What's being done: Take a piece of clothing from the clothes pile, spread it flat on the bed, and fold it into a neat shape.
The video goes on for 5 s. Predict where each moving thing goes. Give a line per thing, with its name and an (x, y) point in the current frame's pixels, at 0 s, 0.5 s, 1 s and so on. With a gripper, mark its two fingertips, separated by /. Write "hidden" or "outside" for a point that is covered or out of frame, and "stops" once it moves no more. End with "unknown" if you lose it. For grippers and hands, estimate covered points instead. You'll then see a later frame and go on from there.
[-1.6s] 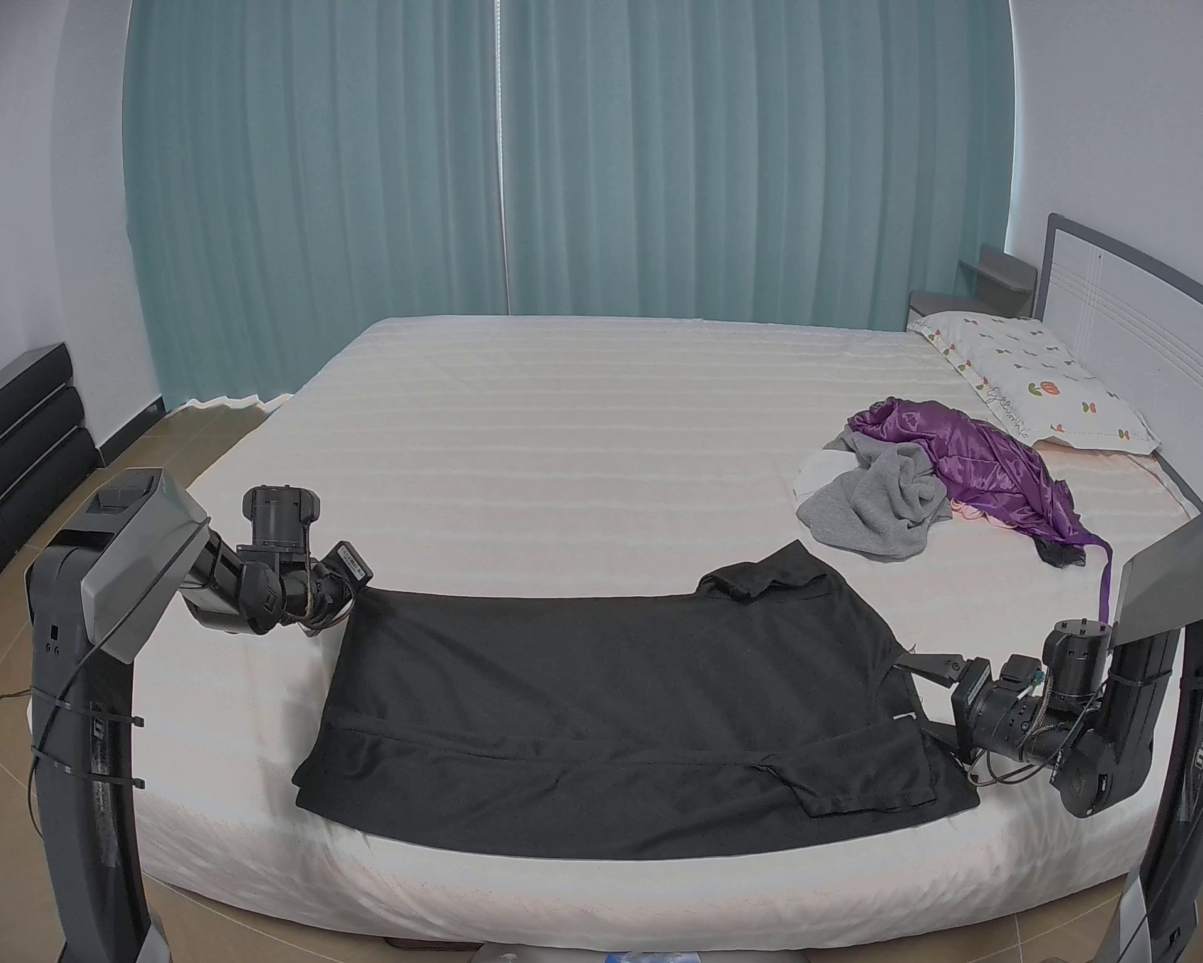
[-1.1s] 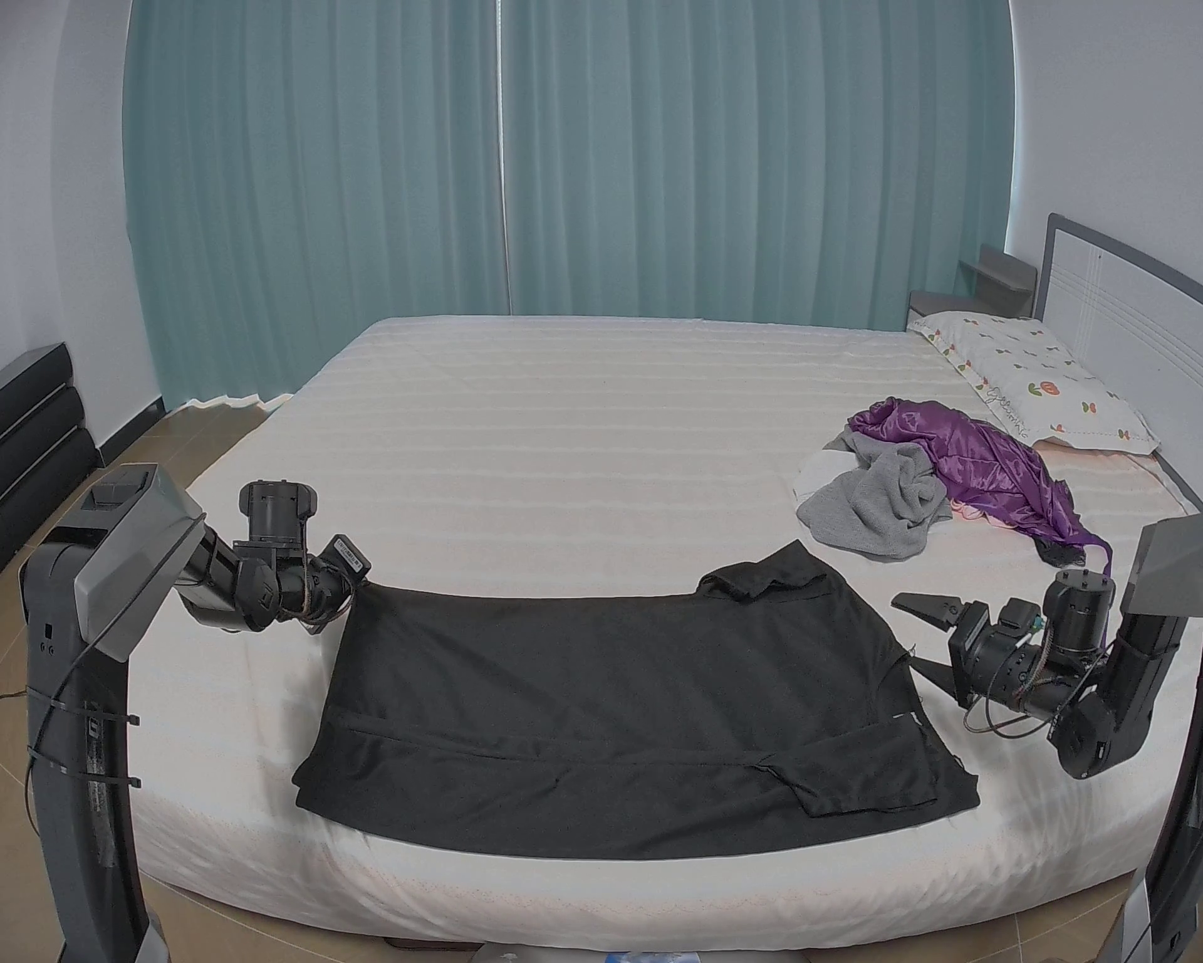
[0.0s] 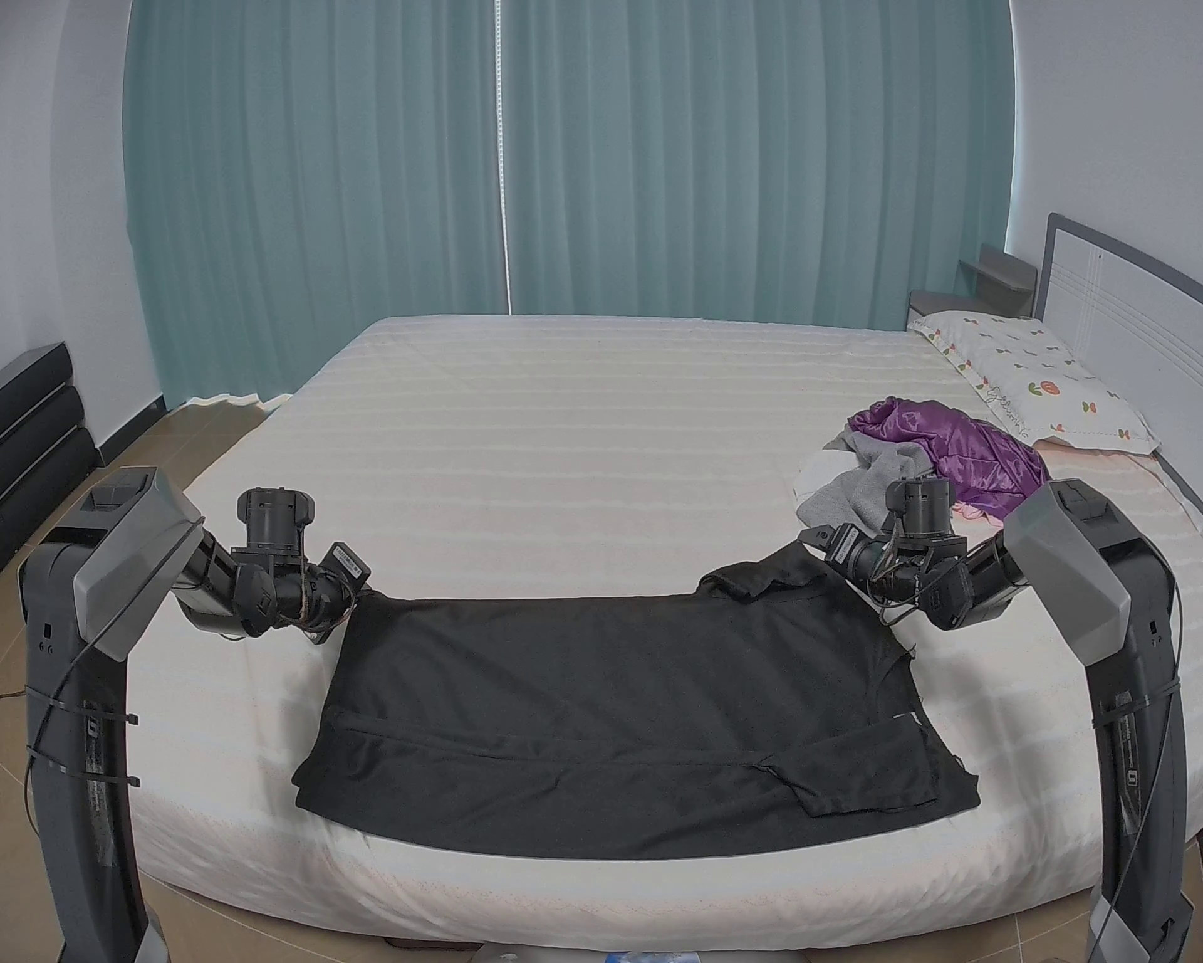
robot's left gripper: (365, 591)/(367, 588) (364, 592)/(367, 588) (363, 588)/(365, 585) (354, 571)/(356, 568) (348, 563)/(350, 559) (348, 561)/(350, 557) (347, 562)/(349, 558) (342, 571)/(344, 568) (345, 563)/(347, 559) (339, 589)/(342, 586) (324, 626)/(327, 623)
robot's right gripper: (804, 541)/(853, 579) (835, 569)/(840, 572) (853, 558)/(855, 561) (862, 536)/(865, 539) (872, 532)/(874, 535) (878, 529)/(880, 532) (883, 527)/(885, 530) (887, 545)/(889, 548) (885, 537)/(887, 541) (890, 563)/(892, 566) (910, 615)/(912, 619)

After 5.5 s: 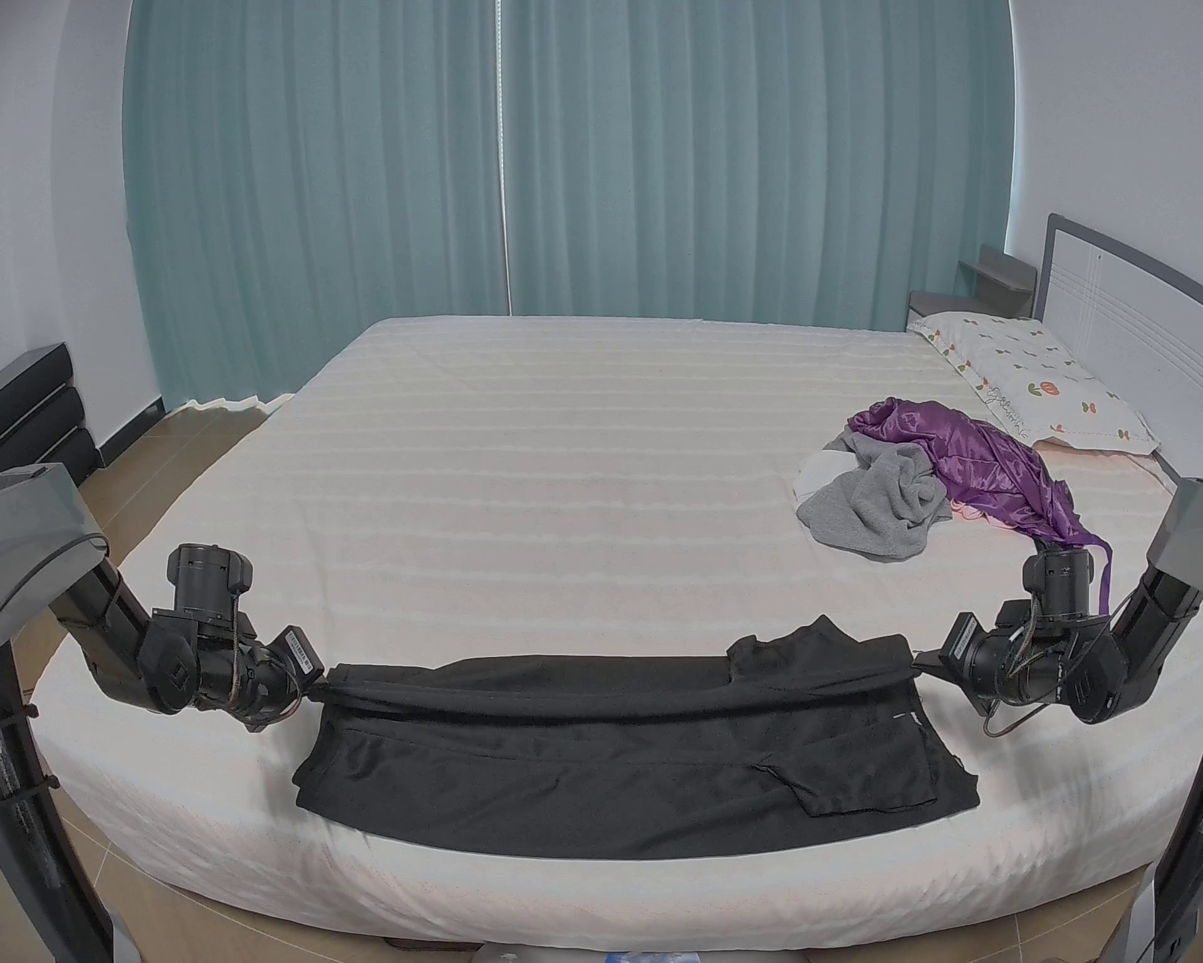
robot's left gripper: (319, 683)/(322, 680) (321, 706)/(324, 703) (292, 689)/(349, 638) (331, 655)/(388, 608) (341, 679)/(399, 634) (337, 685)/(394, 641) (354, 655)/(358, 652) (346, 634)/(350, 631) (348, 640)/(351, 637) (350, 644)/(353, 641) (351, 637)/(361, 627)
robot's right gripper: (918, 663)/(921, 666) (912, 694)/(914, 696) (887, 640)/(930, 687) (885, 631)/(920, 683) (886, 641)/(920, 694) (882, 646)/(917, 698) (882, 646)/(917, 699) (887, 627)/(925, 678) (879, 637)/(906, 671) (909, 633)/(912, 637) (905, 626)/(918, 644)

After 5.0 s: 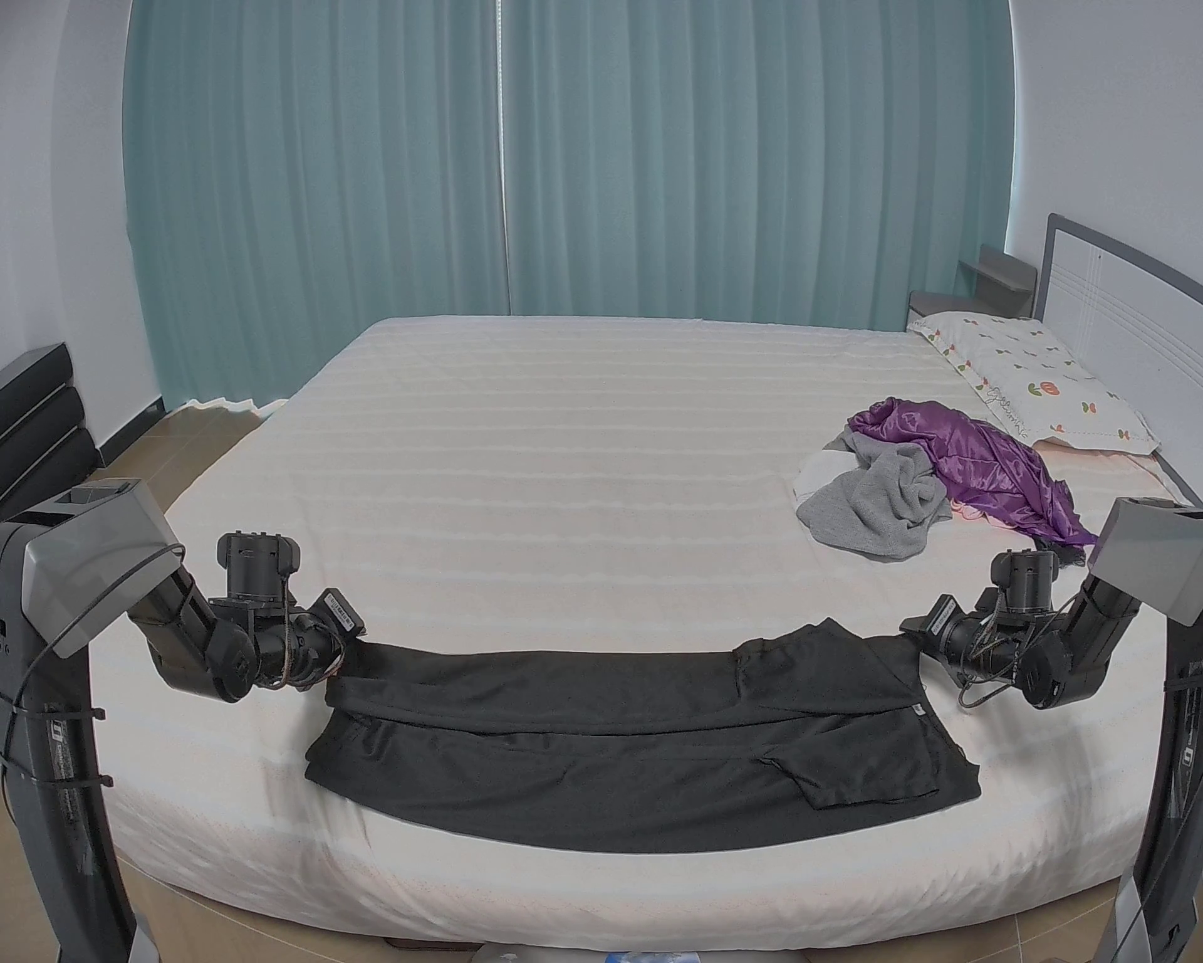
black T-shirt: (645, 739) (645, 739) (646, 730) (647, 719) stops
robot's left gripper: (351, 637)/(361, 627) (323, 666)/(368, 607) (307, 690)/(351, 629) (319, 710)/(372, 666) (338, 714)/(346, 707) (324, 728)/(326, 725) (307, 725)/(310, 723) (286, 748)/(334, 716) (305, 685)/(357, 638) (340, 619)/(391, 568) (352, 648)/(407, 606)
robot's right gripper: (905, 626)/(918, 644) (906, 601)/(936, 658) (909, 620)/(938, 678) (906, 625)/(935, 683) stops

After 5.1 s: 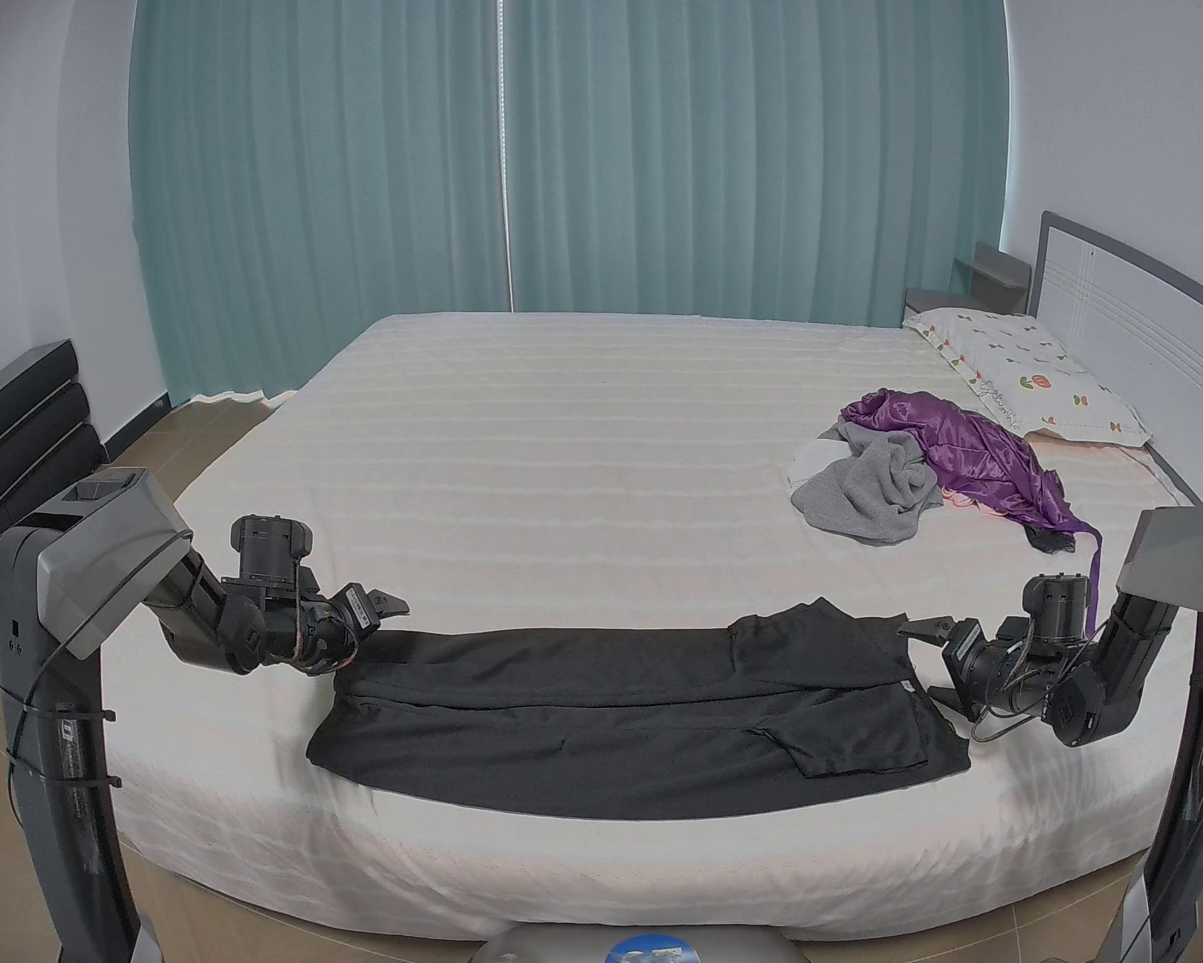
robot's left gripper: (355, 644)/(402, 608) (360, 617)/(363, 614) (359, 607)/(362, 604) (361, 611)/(363, 608) (362, 614)/(365, 612) (347, 633)/(386, 593) (327, 640)/(375, 588) (339, 673)/(406, 636) (359, 708)/(431, 682) (344, 704)/(415, 678) (368, 677)/(372, 676)
robot's right gripper: (904, 632)/(931, 690) (901, 636)/(929, 693) (896, 605)/(925, 662) (886, 599)/(910, 641) (910, 604)/(912, 608) (900, 593)/(920, 629) (913, 587)/(935, 647) (918, 597)/(940, 658) stops

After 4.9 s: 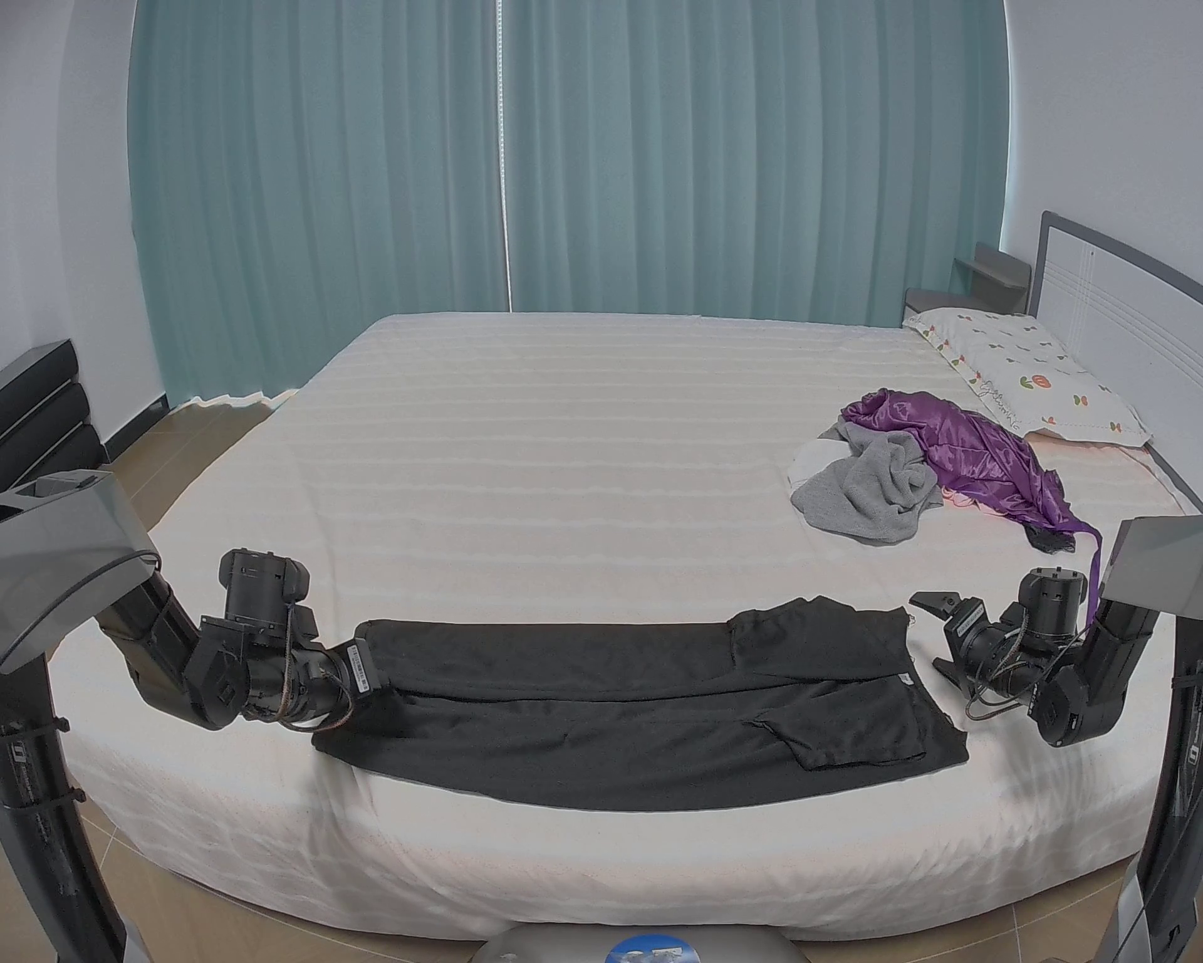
robot's left gripper: (367, 683)/(381, 677) (361, 672)/(365, 670) (339, 671)/(343, 670) (336, 676)/(340, 675) (339, 678)/(343, 677) (341, 683)/(344, 682) (342, 684)/(345, 683) (343, 687)/(347, 686) (343, 686)/(347, 685) (343, 684)/(348, 682) (304, 680)/(372, 655)
robot's right gripper: (915, 601)/(937, 662) (915, 601)/(937, 662) (914, 603)/(936, 663) (905, 601)/(928, 661) (873, 632)/(906, 680) (888, 633)/(923, 676) (876, 643)/(910, 680) (889, 670)/(899, 678) (914, 662)/(916, 664) (903, 668)/(917, 680) (915, 622)/(940, 668)

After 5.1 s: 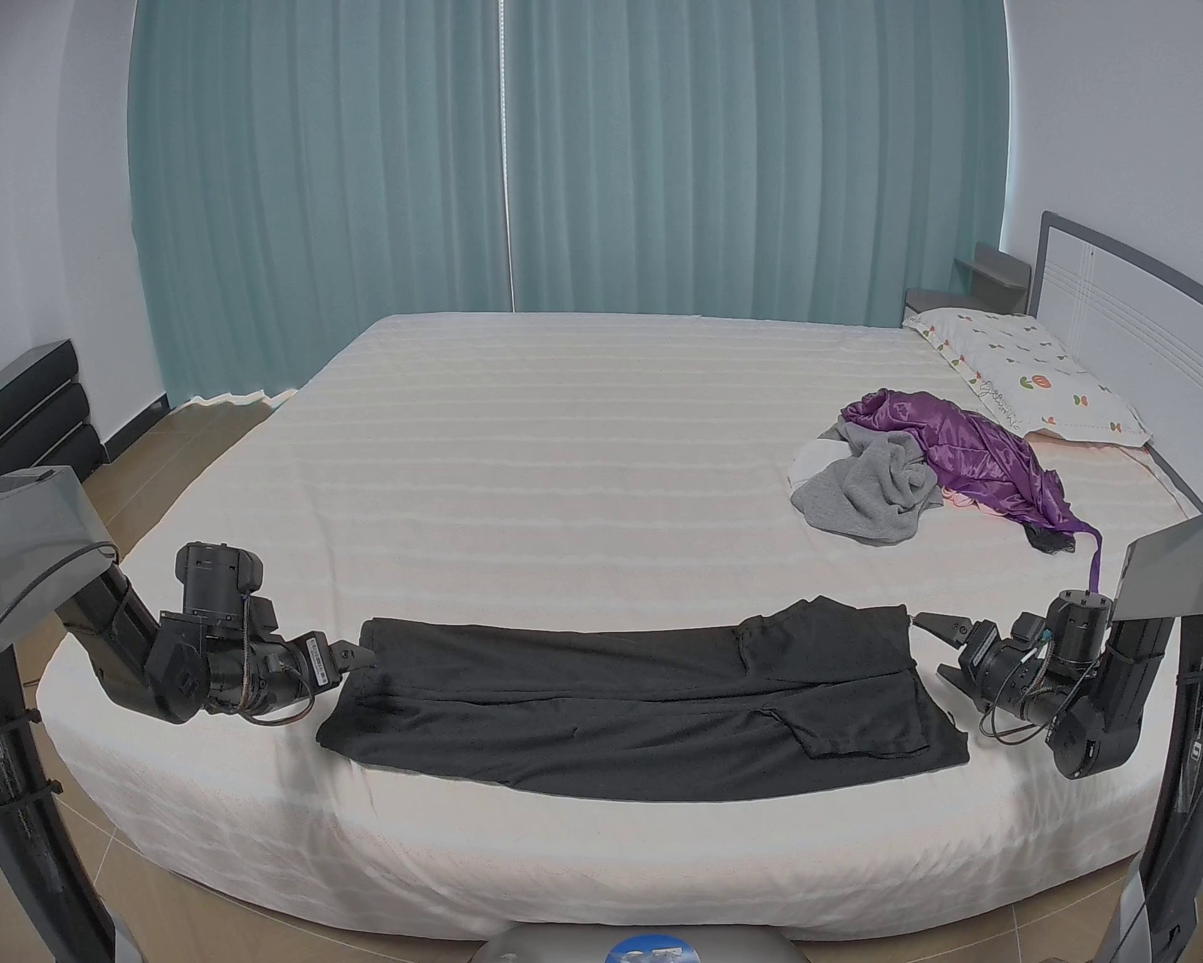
robot's left gripper: (304, 687)/(372, 660) (314, 725)/(379, 689) (321, 739)/(372, 704) (343, 745)/(347, 742) (345, 747)/(348, 744) (345, 745)/(349, 742) (345, 745)/(349, 742) (347, 746)/(351, 744) (348, 747)/(352, 744) (339, 741)/(343, 738) (327, 735)/(331, 732)
robot's right gripper: (918, 620)/(942, 669) (925, 617)/(943, 671) (923, 621)/(941, 675) (922, 620)/(942, 675) (916, 694)/(950, 749) (935, 706)/(969, 762) (934, 719)/(970, 774) (931, 718)/(961, 779) (937, 718)/(959, 765) (956, 733)/(958, 737) (972, 728)/(973, 732)

